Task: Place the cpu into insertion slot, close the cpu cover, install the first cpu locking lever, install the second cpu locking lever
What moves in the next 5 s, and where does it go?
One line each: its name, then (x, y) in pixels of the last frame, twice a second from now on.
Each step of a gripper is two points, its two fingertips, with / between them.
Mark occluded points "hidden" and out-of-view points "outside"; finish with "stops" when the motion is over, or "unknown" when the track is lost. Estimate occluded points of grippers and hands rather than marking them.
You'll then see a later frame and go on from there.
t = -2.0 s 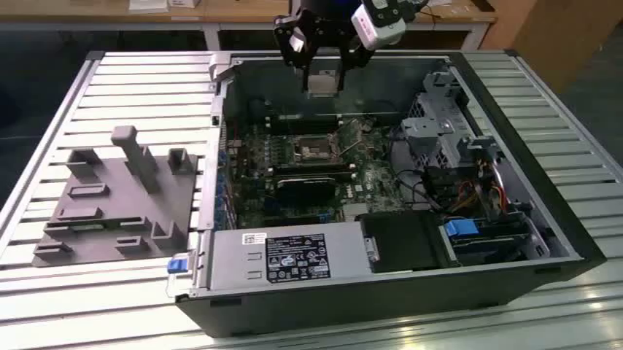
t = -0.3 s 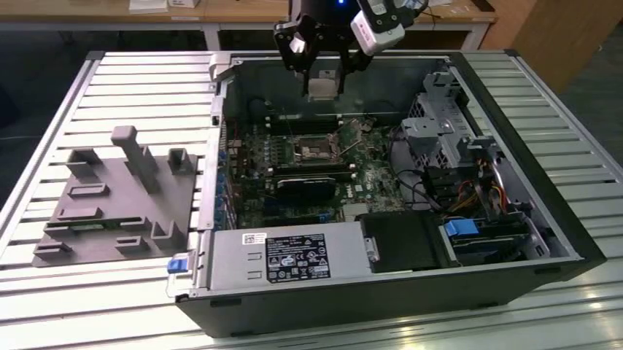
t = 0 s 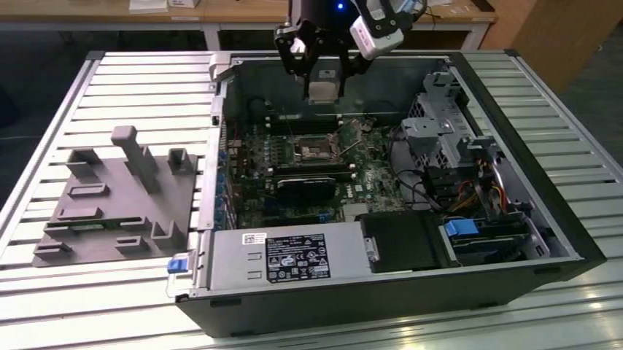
square silver CPU: (323, 91) (323, 95) (321, 99) (319, 104) (318, 109) (317, 113) (316, 116) stops
gripper: (337, 100)/(309, 101) (336, 104)/(309, 105) (335, 107)/(308, 108) (333, 111)/(306, 113) (332, 115)/(305, 116) (331, 119)/(305, 120) (331, 121)/(304, 122) (330, 123)/(304, 124) (331, 125)/(305, 125) stops

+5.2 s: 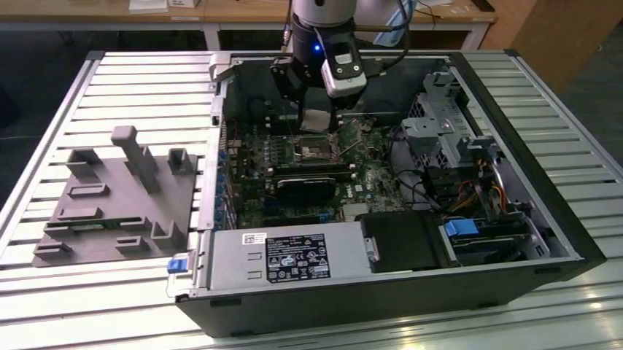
gripper: (331, 129)/(306, 125) (331, 130)/(306, 125) (331, 131)/(307, 124) (331, 133)/(308, 124) (331, 134)/(308, 124) (330, 136)/(309, 125) (330, 137)/(310, 125) (329, 139)/(311, 125) stops

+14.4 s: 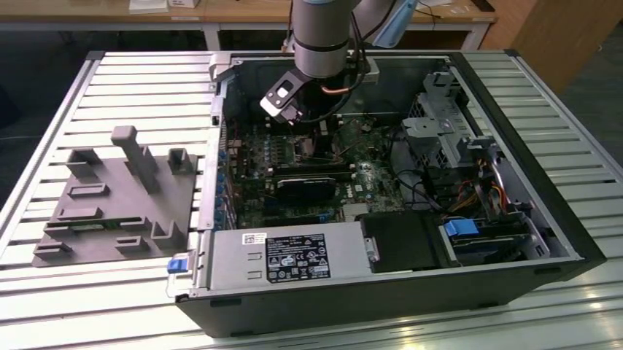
gripper: (320, 161)/(317, 144) (320, 161)/(316, 144) (319, 161)/(316, 145) (319, 162)/(316, 145) (319, 162)/(316, 145) (319, 163)/(316, 143) (319, 162)/(316, 143) (320, 160)/(316, 141) (320, 156)/(316, 137) (320, 152)/(317, 133) (321, 150)/(317, 131)

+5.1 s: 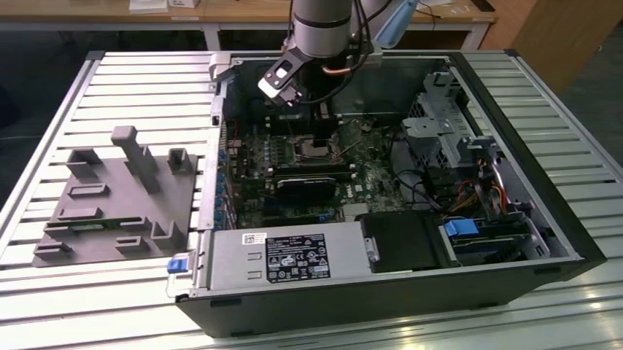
gripper: (321, 150)/(317, 131) (321, 150)/(317, 131) (320, 146)/(318, 135) (319, 143)/(318, 138) (319, 141)/(319, 140) (319, 140)/(319, 140) (319, 137)/(319, 137) (319, 133)/(319, 132) stops

